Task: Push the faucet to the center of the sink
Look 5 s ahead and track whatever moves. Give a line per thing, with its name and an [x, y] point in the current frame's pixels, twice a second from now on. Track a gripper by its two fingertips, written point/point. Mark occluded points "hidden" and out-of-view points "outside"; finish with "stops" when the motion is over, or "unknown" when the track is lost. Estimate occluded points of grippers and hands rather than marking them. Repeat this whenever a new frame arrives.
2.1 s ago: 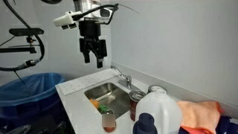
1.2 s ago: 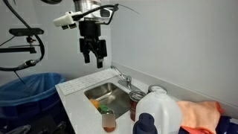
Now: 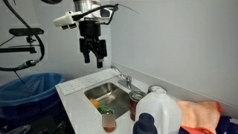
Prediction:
gripper: [100, 68]/[88, 63] [100, 68]/[88, 63] [104, 61]/[92, 58] [113, 51]/[102, 50] [116, 51]/[105, 49] [116, 51]/[105, 50] [115, 55]/[105, 53] [115, 57]/[107, 55] [121, 63]/[112, 60] [118, 68]/[110, 64] [115, 68]/[108, 63]

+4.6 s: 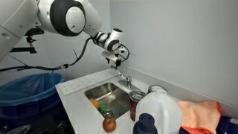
chrome faucet spout: [119, 73] [119, 74] [118, 75] [116, 76] [115, 77] [117, 79] stops
gripper: [116, 68]/[109, 64] [115, 68]/[108, 63] [112, 69]/[105, 63] [109, 72]/[102, 66] [110, 75]/[103, 69] [112, 78]/[105, 71] [112, 79]/[105, 72] [111, 78]/[104, 71] [110, 72]/[102, 64] [109, 65]/[101, 58] [110, 63]/[101, 57]

